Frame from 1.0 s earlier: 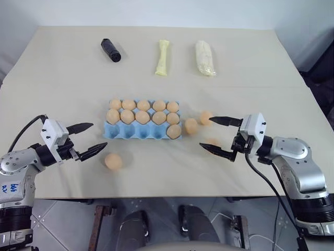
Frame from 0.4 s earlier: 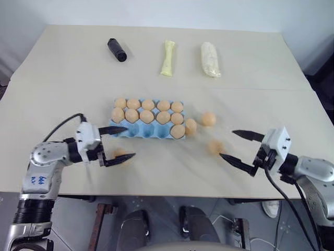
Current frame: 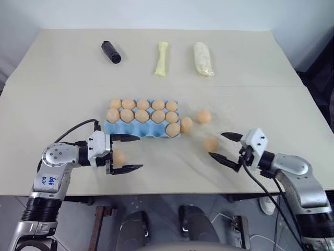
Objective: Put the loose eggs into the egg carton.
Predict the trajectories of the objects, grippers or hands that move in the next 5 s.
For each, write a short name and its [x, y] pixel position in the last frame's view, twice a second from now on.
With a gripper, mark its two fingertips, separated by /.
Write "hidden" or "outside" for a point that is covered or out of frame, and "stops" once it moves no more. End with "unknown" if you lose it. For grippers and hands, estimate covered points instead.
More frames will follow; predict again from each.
brown egg: [210, 144] [208, 142] [153, 120] [158, 128] [156, 129] [156, 128] [154, 129] [150, 129] hidden [154, 128] [153, 127]
brown egg: [204, 116] [204, 117] [200, 116] [204, 118] [202, 117] [200, 116] [203, 113] [180, 103] [141, 120] [136, 129] [136, 128]
brown egg: [117, 157] [116, 157] [114, 158] [117, 158] [115, 158] [114, 157] [113, 158] [109, 159] [109, 159] stops
left gripper: [140, 139]/[144, 165] [131, 135]/[138, 161] [103, 129]/[117, 149] [110, 124]/[123, 146] [124, 123]/[135, 145] [123, 124]/[134, 146] [121, 125]/[132, 147] [103, 125]/[118, 143] [87, 132]/[105, 147] [98, 130]/[115, 147] [123, 128]/[136, 148]
right gripper: [221, 134]/[208, 152] [205, 135]/[199, 146] [151, 111]/[145, 125] [185, 111]/[175, 133] [236, 118]/[219, 135] [218, 99]/[202, 111] [204, 104]/[194, 112] [175, 96]/[168, 106] [135, 109]/[128, 123] [156, 108]/[145, 130] [217, 126]/[204, 145]

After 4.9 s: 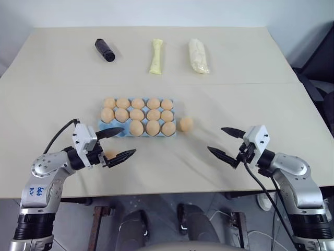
brown egg: [186, 124] [185, 122] [183, 123] [184, 115] [128, 113] [114, 126] [118, 128] [117, 128] [117, 128] [119, 127] [121, 127]
brown egg: [111, 157] [109, 156] [109, 156] [107, 158] [107, 158] [107, 159] [109, 157] [109, 157] [108, 156] [101, 130] [102, 121]
left gripper: [125, 129]/[137, 149] [118, 126]/[131, 146] [111, 131]/[125, 150] [87, 132]/[106, 148] [73, 144]/[93, 157] [79, 143]/[99, 156] [89, 141]/[107, 156] [99, 143]/[114, 158] [108, 145]/[119, 158] [103, 122]/[115, 130] [91, 111]/[107, 123]
right gripper: [220, 128]/[207, 146] [202, 118]/[193, 138] [182, 117]/[176, 133] [178, 109]/[174, 123] [127, 106]/[118, 122] [115, 103]/[108, 127] [150, 115]/[146, 142] [172, 130]/[169, 158] [183, 137]/[180, 166] [180, 133]/[176, 161] [183, 129]/[178, 157]

